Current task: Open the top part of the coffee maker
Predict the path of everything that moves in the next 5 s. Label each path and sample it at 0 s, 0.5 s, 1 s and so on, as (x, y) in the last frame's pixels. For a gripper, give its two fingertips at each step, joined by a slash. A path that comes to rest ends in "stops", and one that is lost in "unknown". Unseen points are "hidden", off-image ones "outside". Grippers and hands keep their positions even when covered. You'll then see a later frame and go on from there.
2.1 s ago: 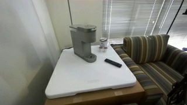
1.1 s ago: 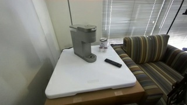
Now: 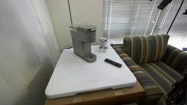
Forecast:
gripper: (159, 8)/outside (147, 25)/(133, 19) (145, 23)/(130, 16) (140, 30)/(125, 22) (135, 29)/(121, 20) (121, 33)/(110, 25) (109, 33)/(100, 26) (105, 29)/(101, 26) (102, 26)/(102, 25) (108, 20)/(108, 20) (103, 21)/(103, 21)

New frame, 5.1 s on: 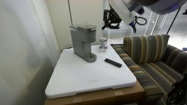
gripper: (103, 29)/(103, 29) (107, 40)/(107, 40) (104, 40)/(104, 40) (100, 37)/(100, 37) (97, 32)/(97, 32) (96, 26)/(96, 26) (101, 26)/(101, 26) (103, 29)/(103, 29) (98, 36)/(98, 36) (95, 35)/(95, 35) (93, 33)/(93, 33)

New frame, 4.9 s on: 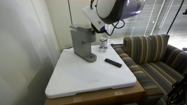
gray coffee maker lid with handle: (86, 28) (86, 28) (86, 26) (86, 25) (86, 24) (86, 23) (85, 22) (85, 21) stops
gripper: (94, 34)/(94, 34) (93, 31)/(93, 31) (92, 26)/(91, 26) (91, 24)/(91, 23) (90, 20)/(90, 20) (89, 17)/(89, 17) (87, 14)/(87, 13) (86, 12)/(85, 12) (84, 11)/(84, 11) (83, 11)/(83, 11) (81, 9)/(81, 8)

